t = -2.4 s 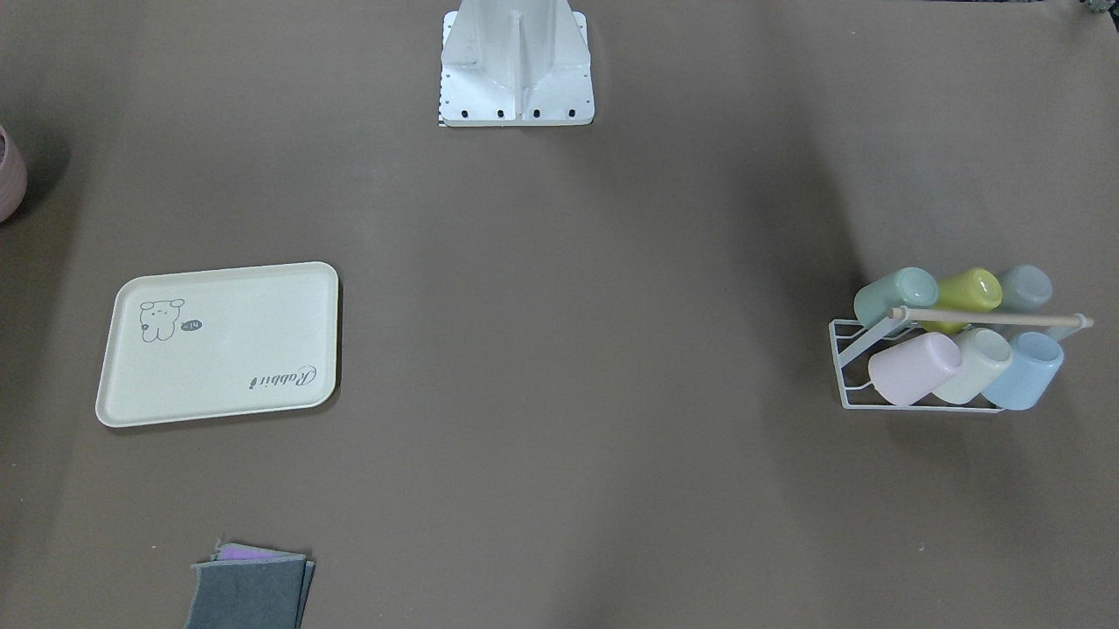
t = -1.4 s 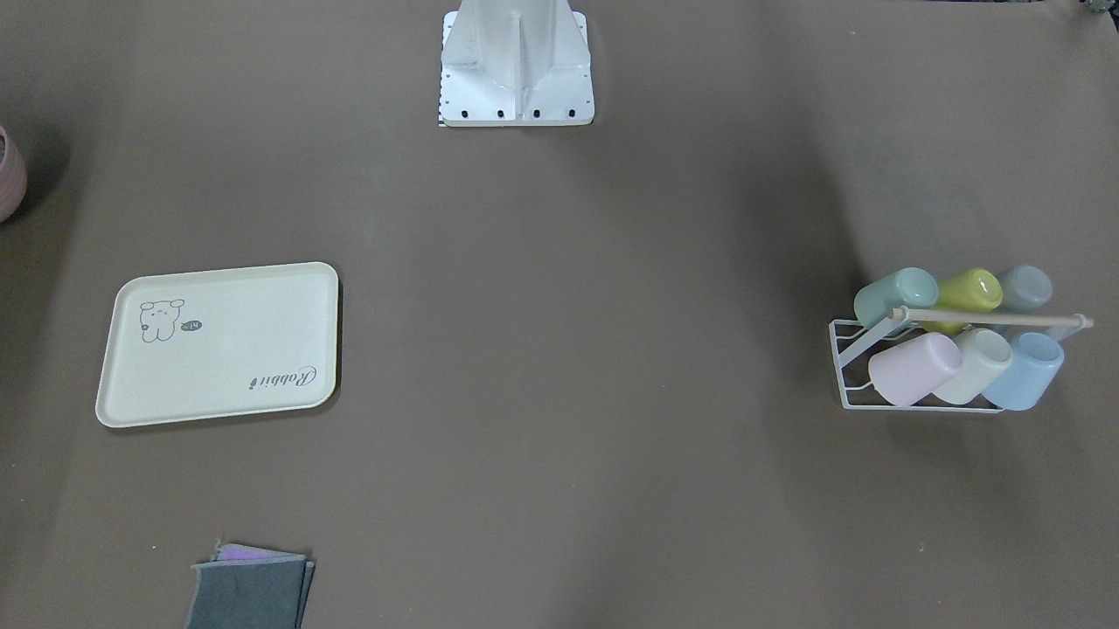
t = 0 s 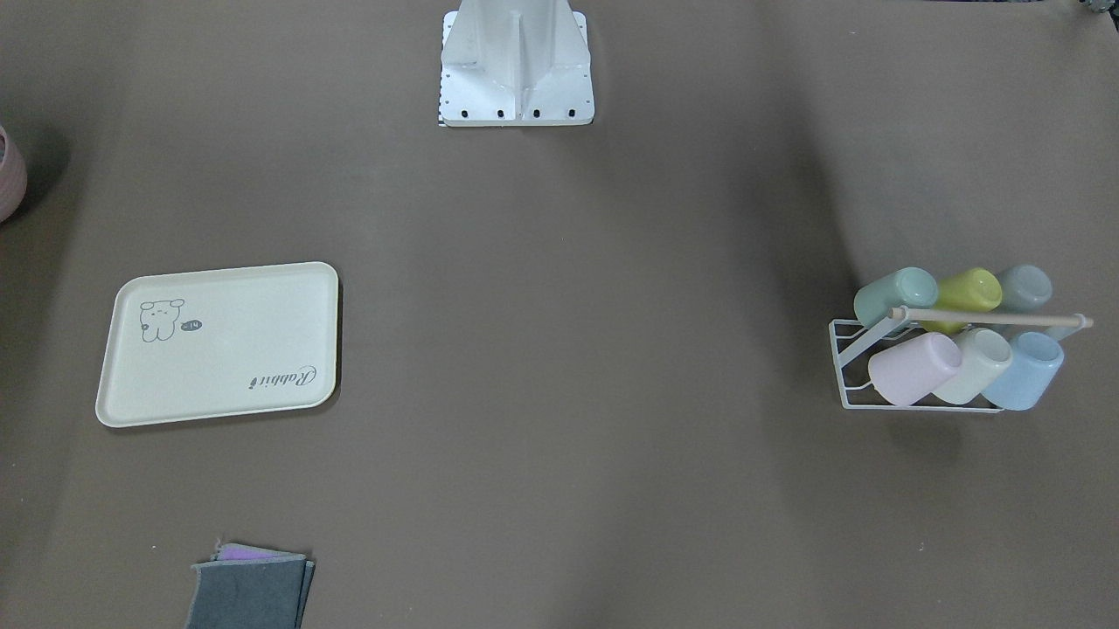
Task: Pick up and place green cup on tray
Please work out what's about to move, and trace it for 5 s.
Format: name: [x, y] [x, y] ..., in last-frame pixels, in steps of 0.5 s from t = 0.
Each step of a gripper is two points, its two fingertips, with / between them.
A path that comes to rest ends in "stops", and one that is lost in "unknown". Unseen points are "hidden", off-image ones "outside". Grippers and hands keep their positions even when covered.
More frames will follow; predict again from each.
robot's left gripper: outside outside/[1058, 211] [1093, 160]/[1009, 162] [1078, 133]/[994, 129] [1054, 215]/[995, 188] [986, 250]/[966, 212] [930, 256]/[944, 213] [898, 269]/[923, 227] [875, 278]/[909, 238] [866, 280]/[908, 242] [874, 285]/[916, 247]
robot's right gripper: outside outside outside outside [60, 309]/outside [108, 330]/[44, 338] [133, 331]/[73, 338] [138, 332]/[101, 337] [133, 331]/[106, 334] [122, 332]/[118, 332] [110, 337]/[107, 338]

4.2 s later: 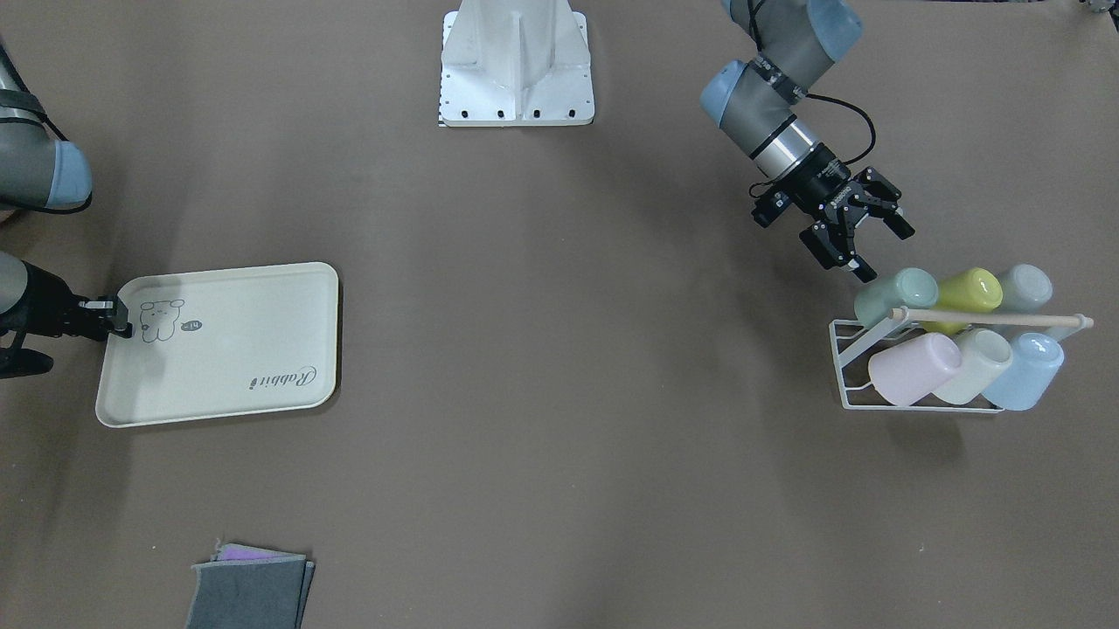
white rabbit-print tray: [219, 344] [211, 351] [204, 358] [206, 373] [284, 379] [402, 378] [477, 374] [492, 366] [508, 358] [518, 352] [518, 351]
robot's left gripper: [867, 279]/[905, 240] [869, 283]/[912, 244] [879, 285]/[919, 247] [882, 290]/[922, 253] [878, 298]/[922, 263] [874, 303]/[921, 270] [880, 306]/[924, 275] [884, 306]/[929, 276] [881, 309]/[929, 278] [885, 310]/[930, 281] [896, 309]/[930, 286]
robot's right gripper: [127, 332]/[114, 333] [121, 333]/[117, 333] [101, 340]/[97, 340] [79, 348]/[76, 349] [150, 388]/[146, 389] [297, 382]/[294, 383] [391, 353]/[388, 354] [407, 343]/[404, 344] stops

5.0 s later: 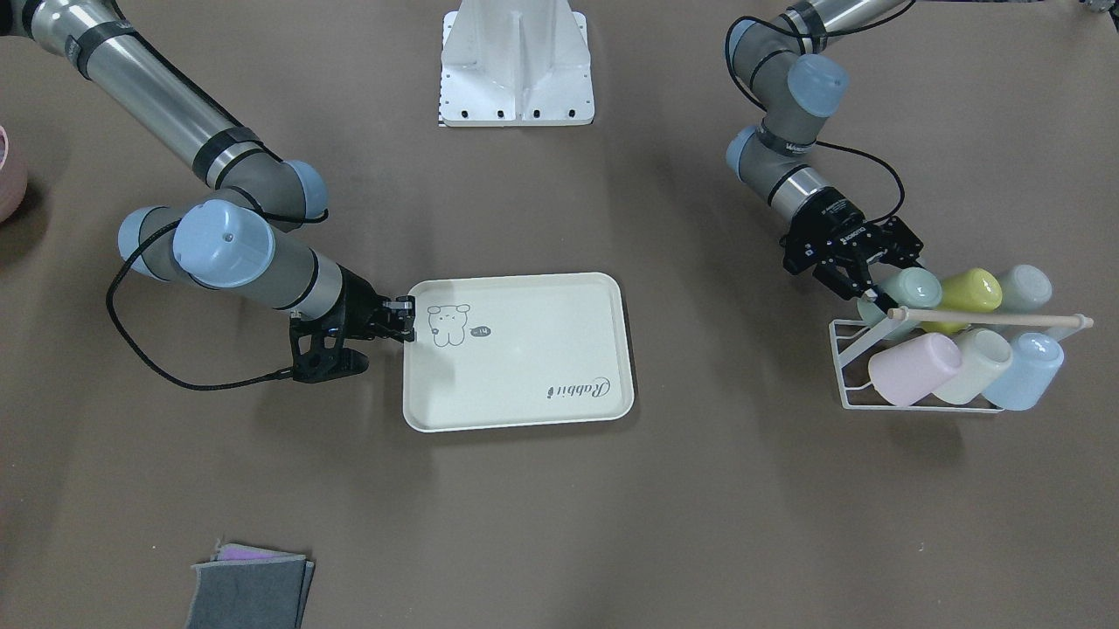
green cup: [900, 297] [922, 278] [943, 258] [963, 236] [973, 204] [902, 199] [767, 219] [683, 244] [606, 270] [530, 295] [519, 315]
robot's left gripper: [896, 309]/[931, 286] [905, 297]/[940, 274] [933, 278]/[968, 253] [977, 239]/[1004, 213] [1003, 194]/[991, 190] [942, 182]/[898, 196] [800, 209]/[753, 216] [710, 231]/[665, 230] [621, 263]/[576, 255] [546, 300]/[504, 288] [538, 339]/[495, 328]
robot's right gripper: [413, 339]/[410, 340] [414, 338]/[411, 339] [415, 339]/[412, 339] [421, 338]/[407, 341] [428, 340]/[377, 349] [380, 369]/[324, 377] [250, 395]/[189, 400] [133, 387]/[60, 389] [32, 314]/outside outside outside

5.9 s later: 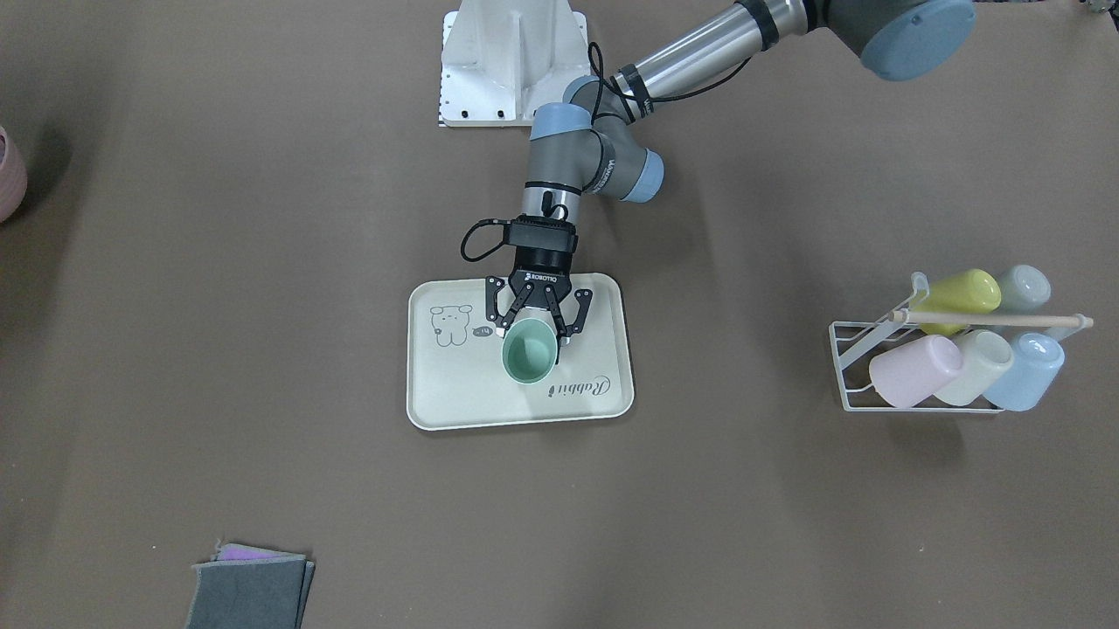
green cup: [530, 348] [527, 342] [524, 336] [521, 331] [519, 327] stops
robot's left gripper: [552, 362]/[508, 356] [555, 357]/[511, 352] [545, 350]/[502, 345] [543, 346]/[500, 341] [542, 342]/[494, 336] [548, 329]/[488, 322] [555, 305]/[495, 296] [565, 273]/[502, 263] [631, 235]/[561, 220] [787, 290]/[706, 276] [1028, 299]/[935, 291]

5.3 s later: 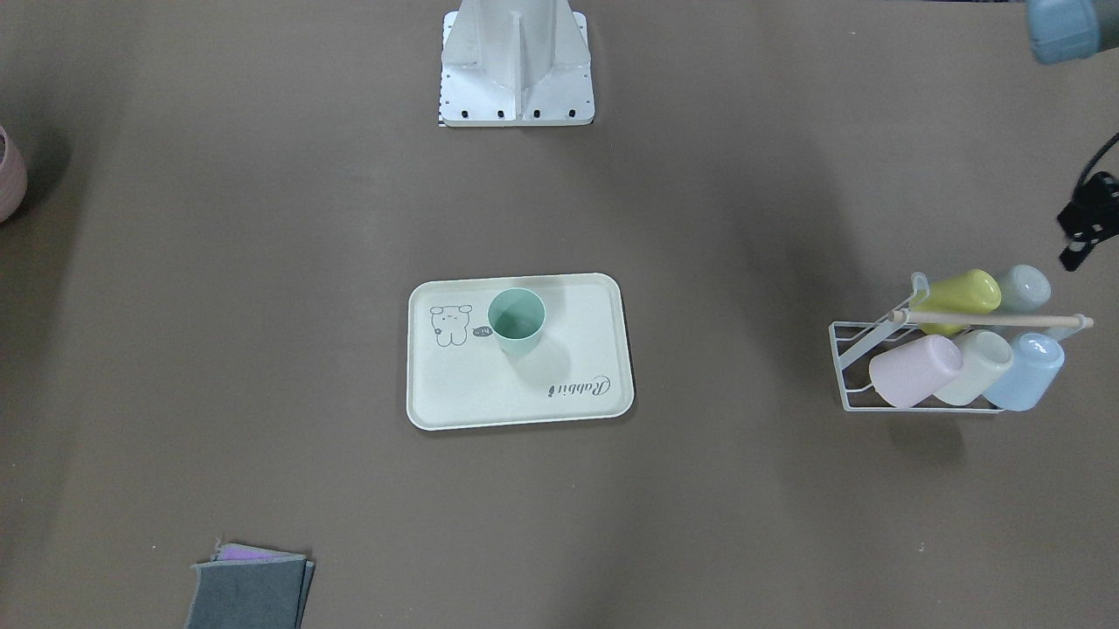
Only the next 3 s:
robot's left gripper: outside/[1068, 265] outside outside outside stops

